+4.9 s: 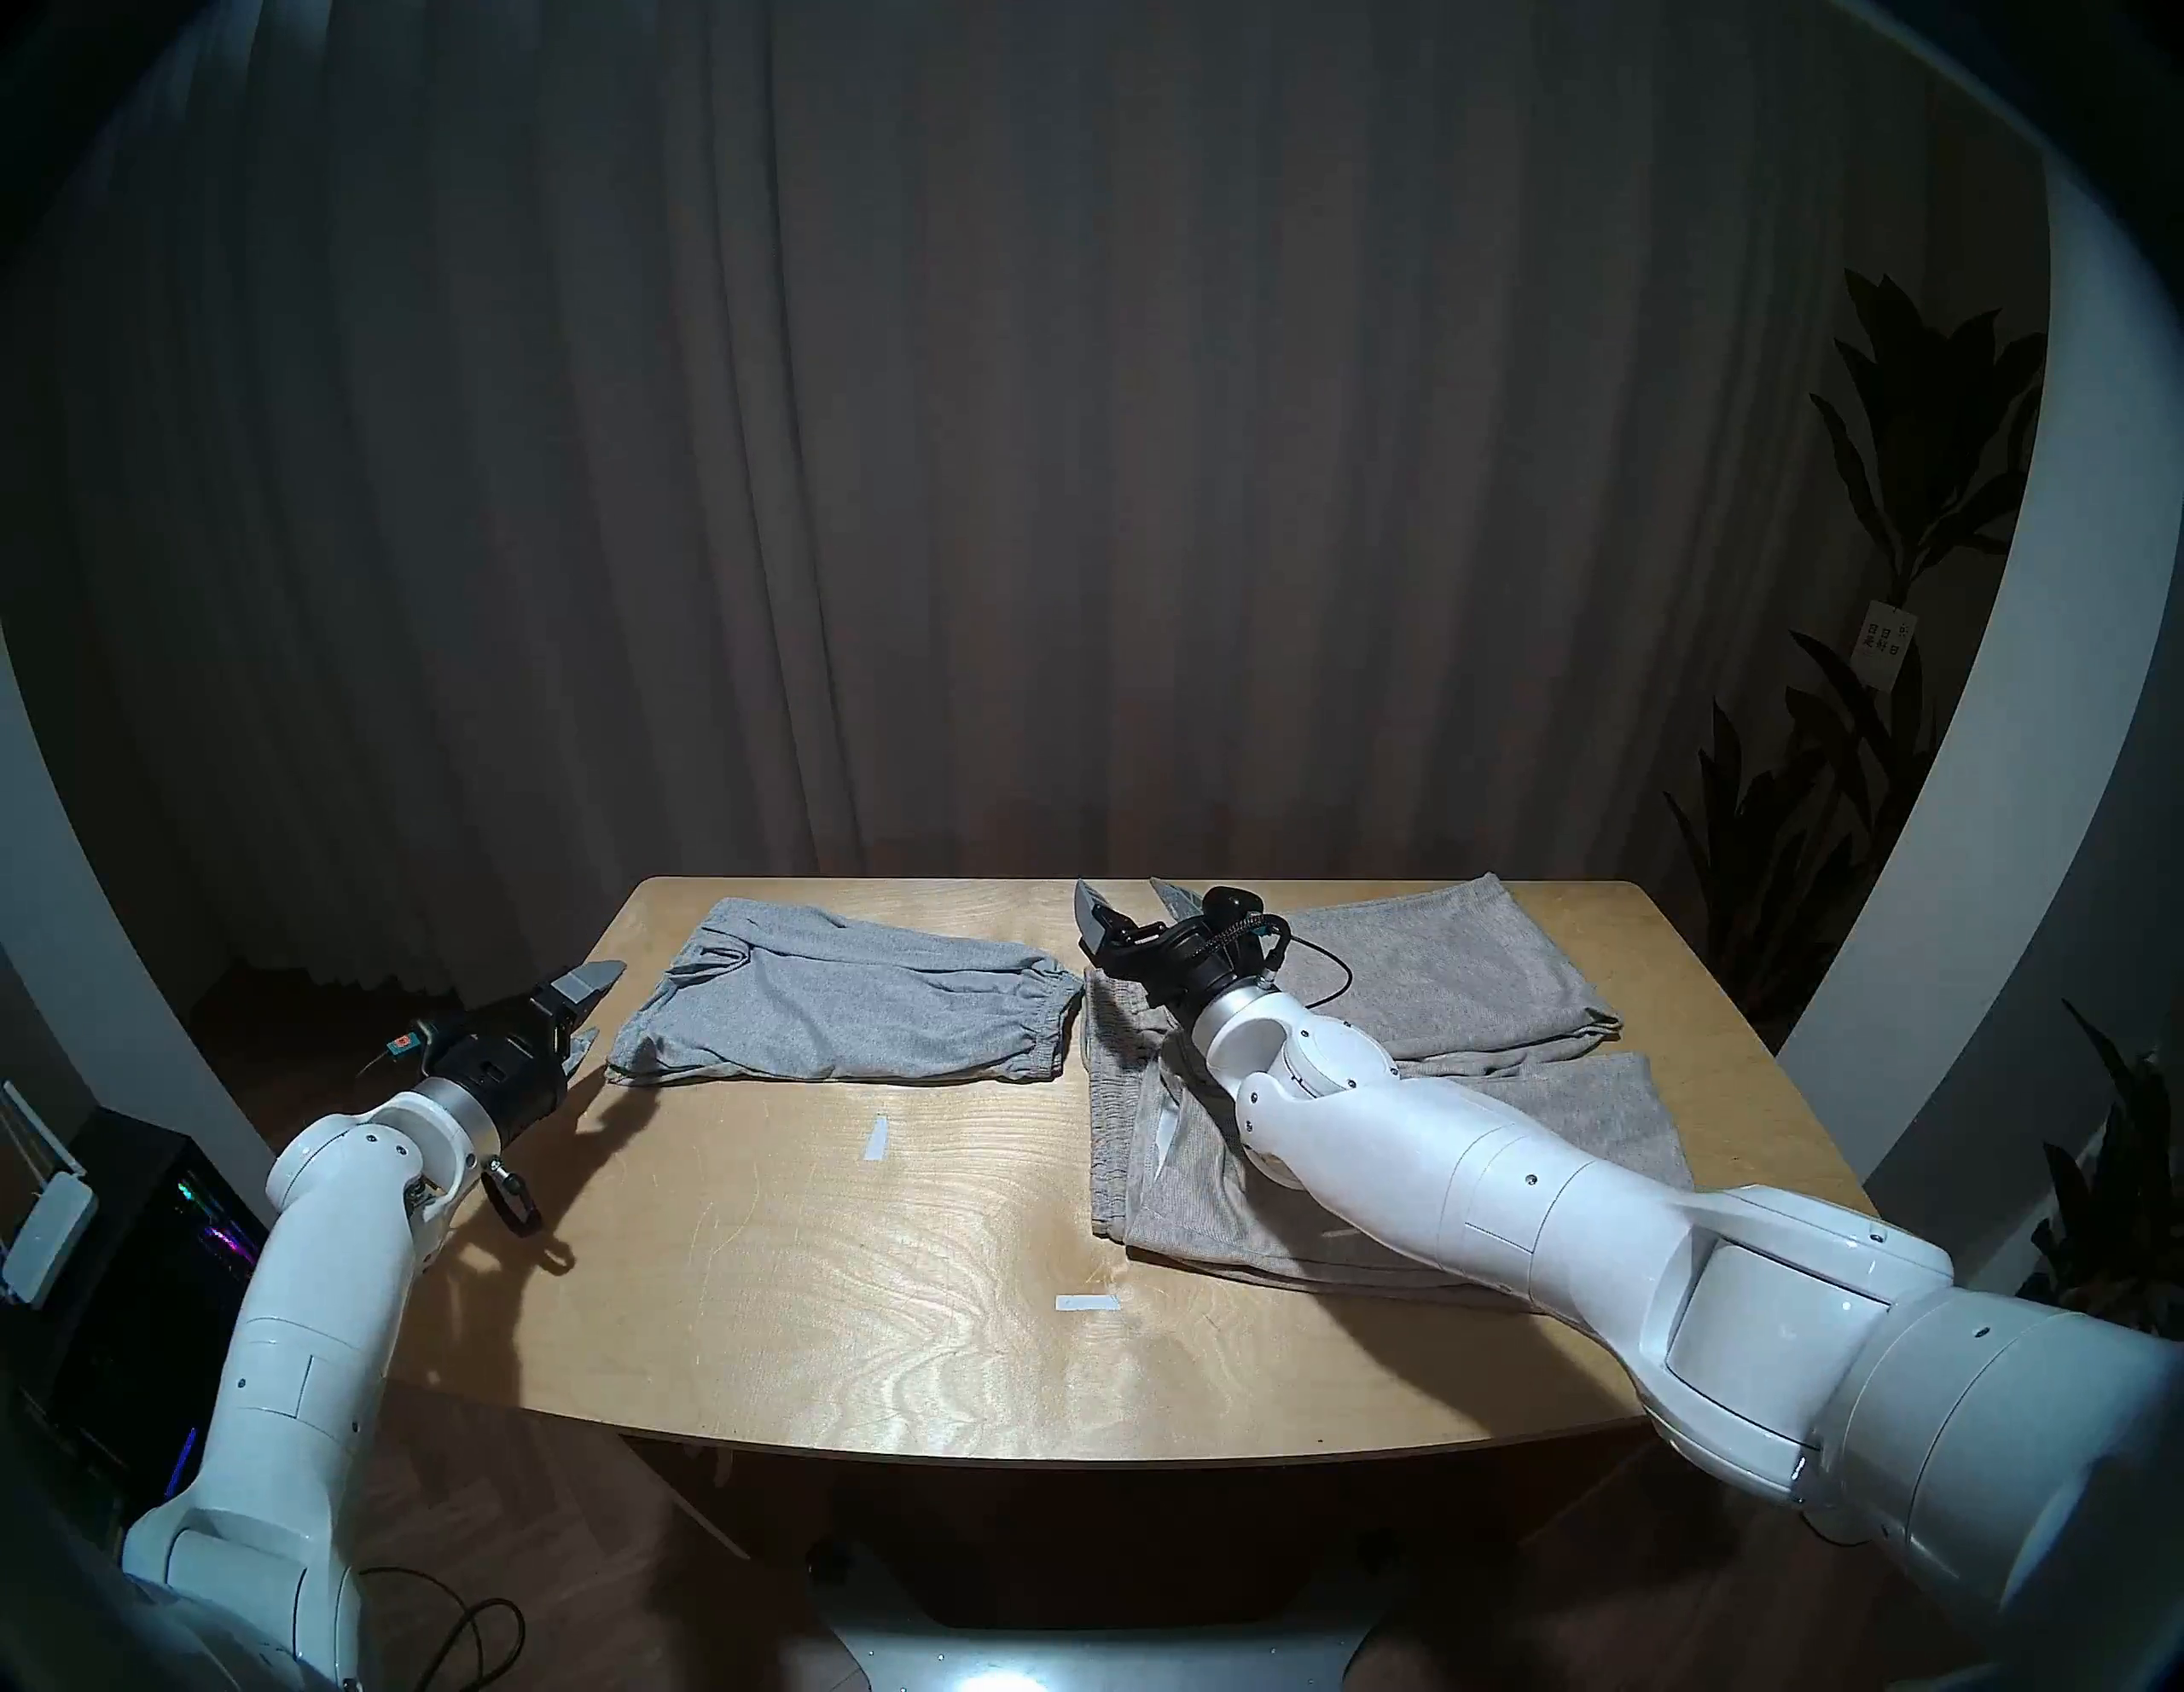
robot's left gripper: [598, 1026]/[622, 968] [609, 1032]/[633, 971] [620, 1054]/[640, 989] [612, 1063]/[630, 993] [610, 1005]/[635, 934] [579, 1057]/[585, 975] [622, 1080]/[609, 991] [609, 1099]/[599, 1004] [593, 1109]/[570, 1017] [620, 1116]/[605, 1029] [621, 1116]/[613, 1028]
robot's right gripper: [1146, 878]/[1077, 880] [1165, 857]/[1096, 865] [1176, 840]/[1108, 854] [1184, 844]/[1116, 865] [1174, 854]/[1108, 882] [1188, 862]/[1123, 894] [1251, 848]/[1181, 864] [1255, 872]/[1177, 885] stops

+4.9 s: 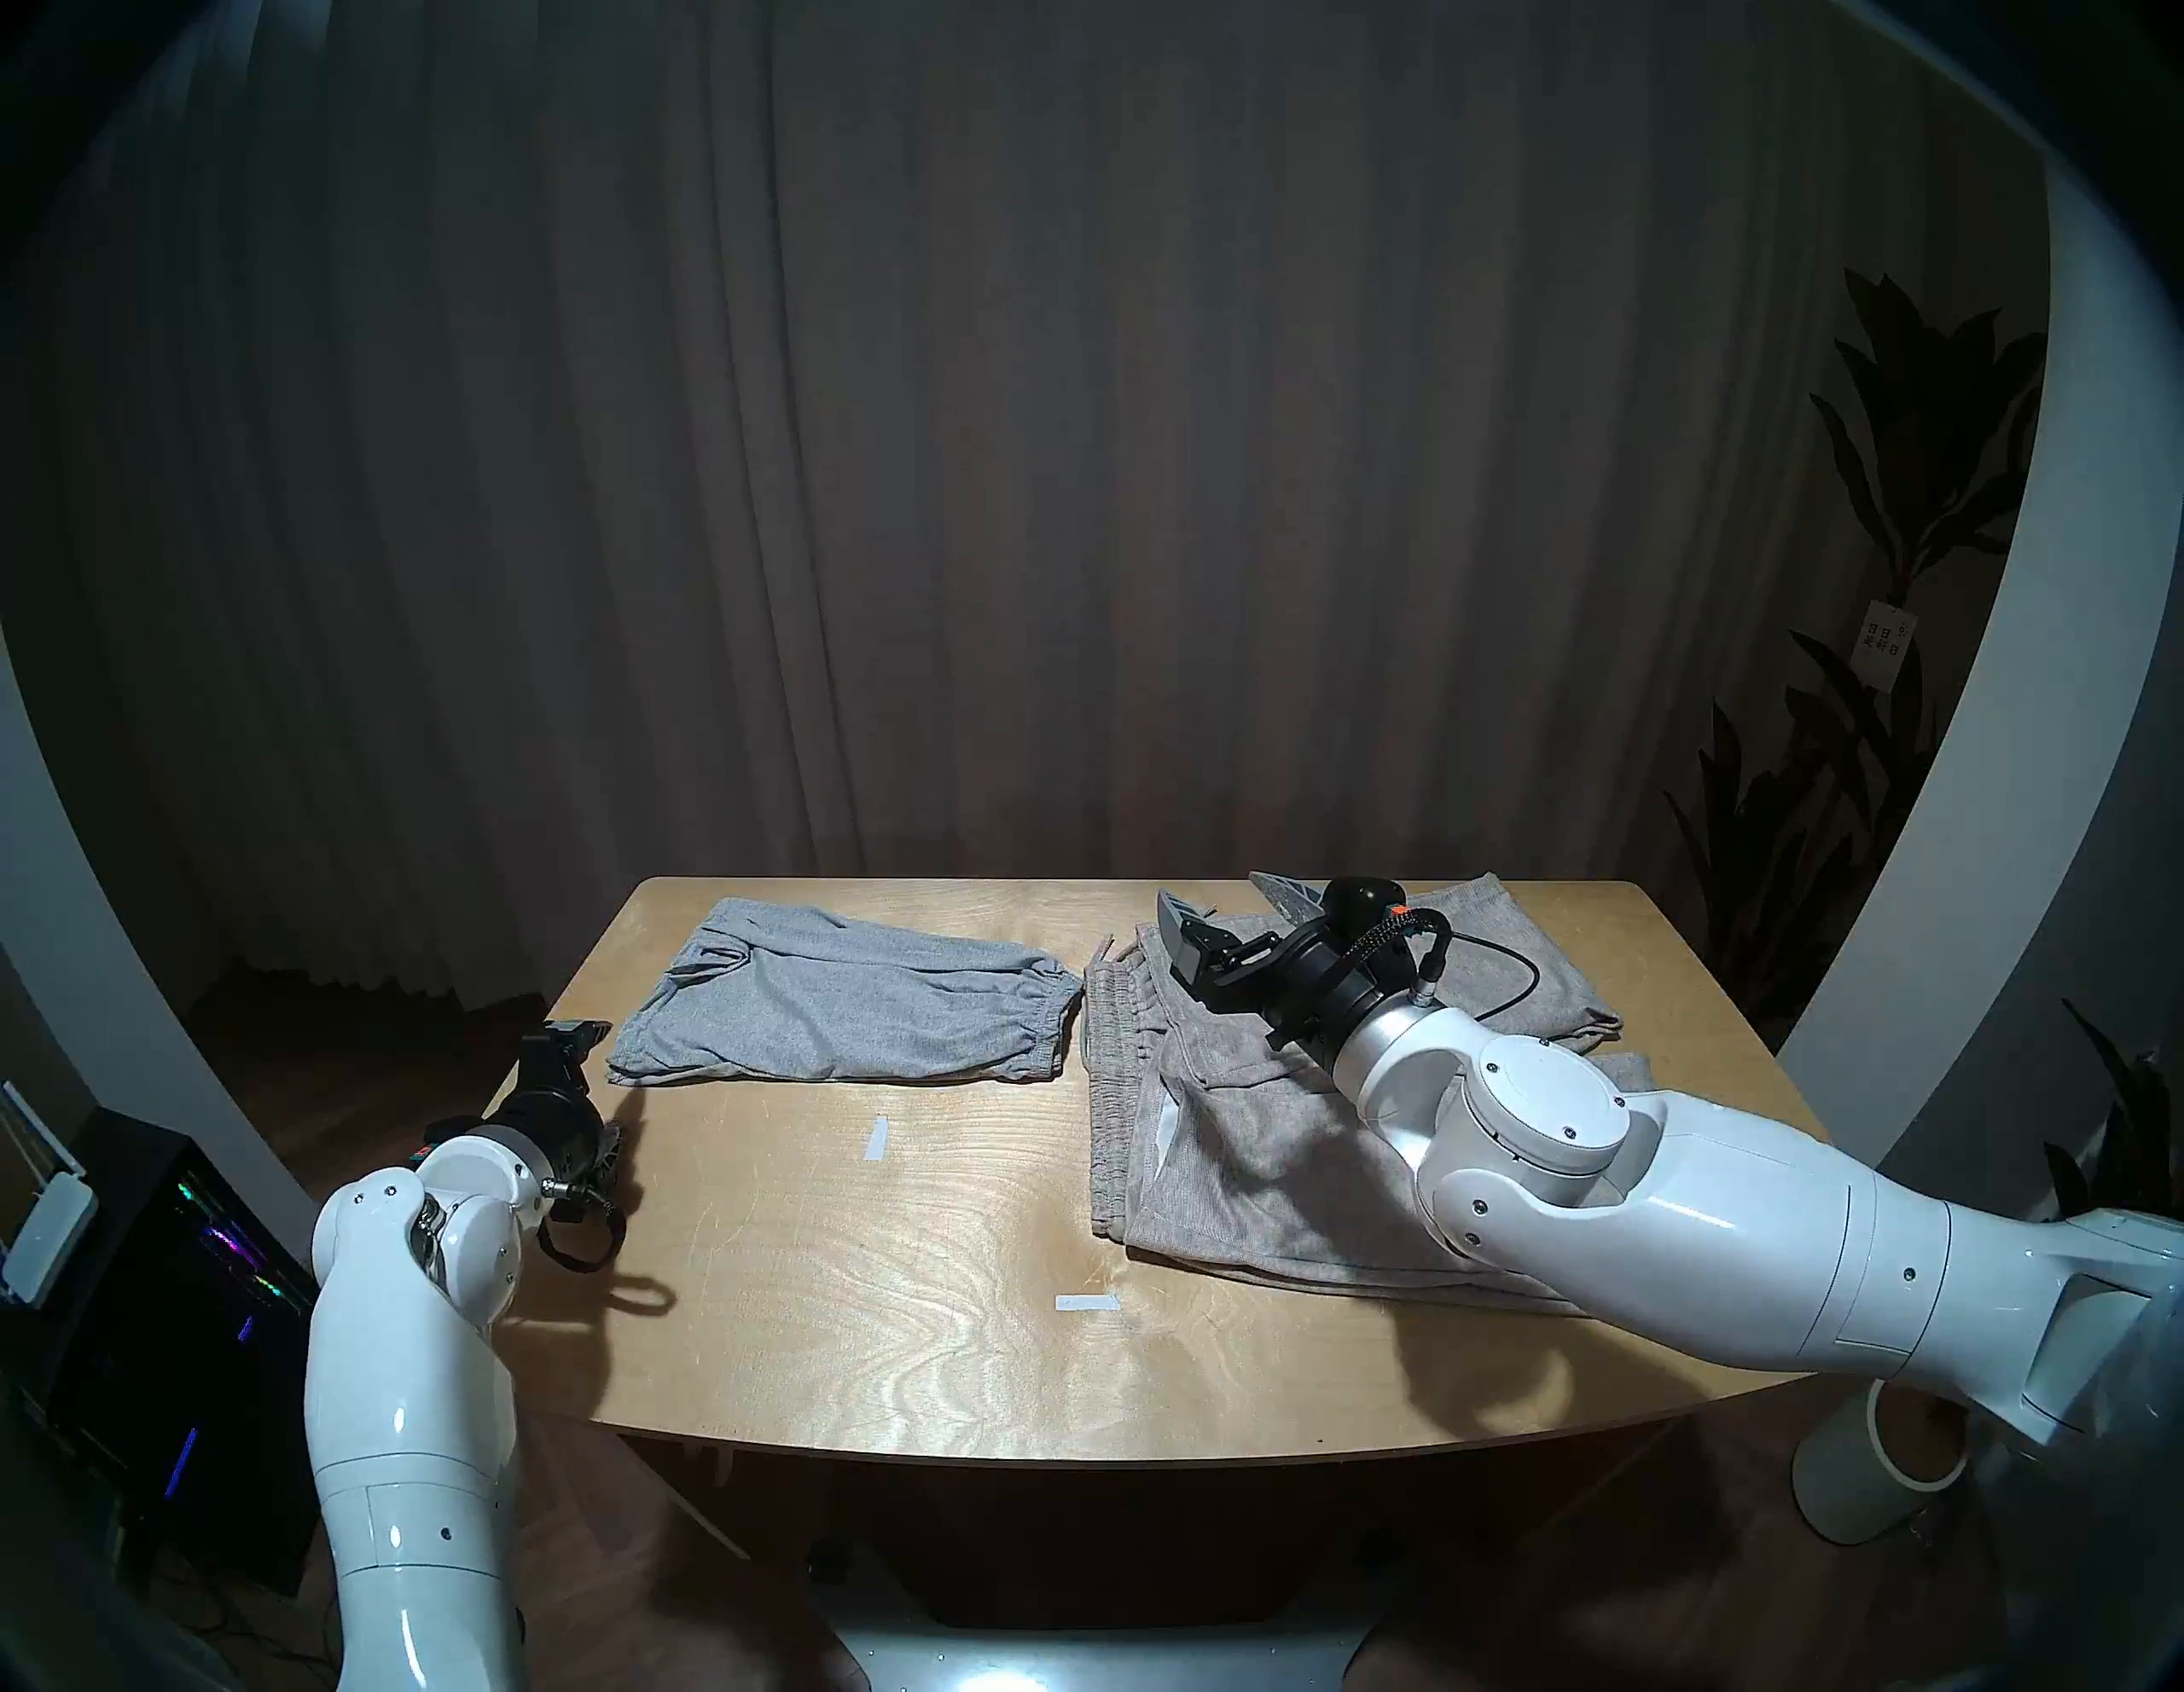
robot's left gripper: [621, 1117]/[611, 1030] [628, 1105]/[624, 1019] [638, 1089]/[639, 1004] [645, 1080]/[649, 997] [662, 1071]/[662, 991] [675, 1056]/[672, 980] [690, 1042]/[689, 969] [692, 1040]/[693, 970] [695, 1038]/[698, 974] [697, 1021]/[699, 994] [704, 1019]/[704, 1017]
robot's right gripper: [1246, 876]/[1161, 890] [1249, 870]/[1163, 884] [1264, 867]/[1177, 879] [1272, 864]/[1185, 875] [1279, 863]/[1191, 874] stops

